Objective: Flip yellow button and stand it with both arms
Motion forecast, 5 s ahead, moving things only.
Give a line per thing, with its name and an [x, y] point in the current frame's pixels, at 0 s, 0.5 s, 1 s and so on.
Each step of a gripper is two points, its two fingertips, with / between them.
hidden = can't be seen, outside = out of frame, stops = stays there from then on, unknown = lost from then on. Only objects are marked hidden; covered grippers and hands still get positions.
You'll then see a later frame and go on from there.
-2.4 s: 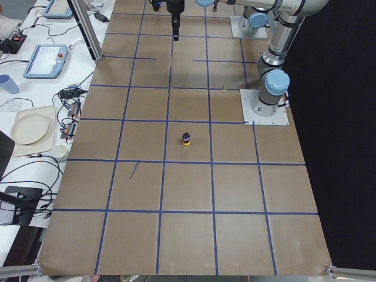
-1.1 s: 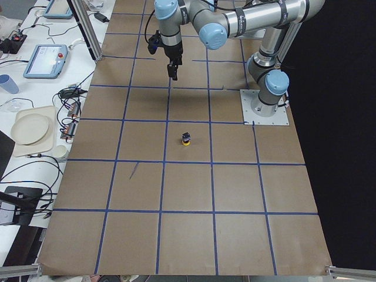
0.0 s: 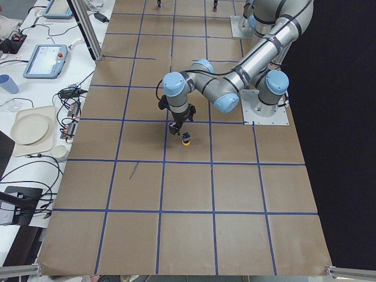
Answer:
yellow push button with black body: [186, 139] [186, 139] [186, 139] [186, 139] [185, 138] [185, 138] [181, 117] [179, 79] [180, 33] hidden hidden
robot's left gripper: [179, 134]/[191, 121] [181, 139]/[195, 130] [182, 141]/[196, 133] [182, 142]/[195, 134] [182, 141]/[194, 134] [184, 139]/[190, 135] [178, 120]/[184, 117] [174, 72]/[180, 68] [175, 30]/[179, 23] [183, 12]/[185, 4] outside

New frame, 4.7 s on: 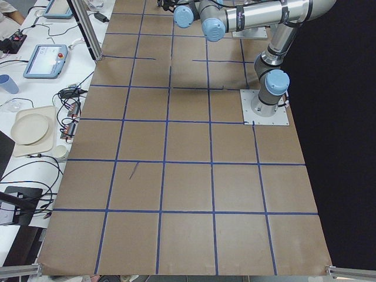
robot's left gripper: [185, 3]/outside outside outside outside outside outside outside outside outside [176, 10]/outside [174, 27]/[175, 8]

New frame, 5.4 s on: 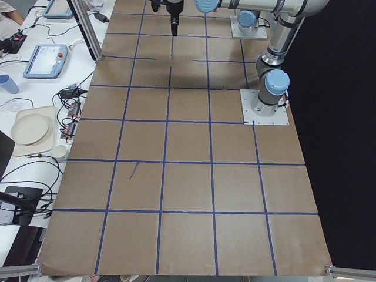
robot's left gripper: [175, 38]/[176, 23] [176, 48]/[177, 36] [172, 43]/[173, 32] [171, 45]/[173, 33] [173, 48]/[174, 36] stops
robot's right gripper: outside outside outside outside outside outside outside [192, 0]/[185, 0] outside outside outside

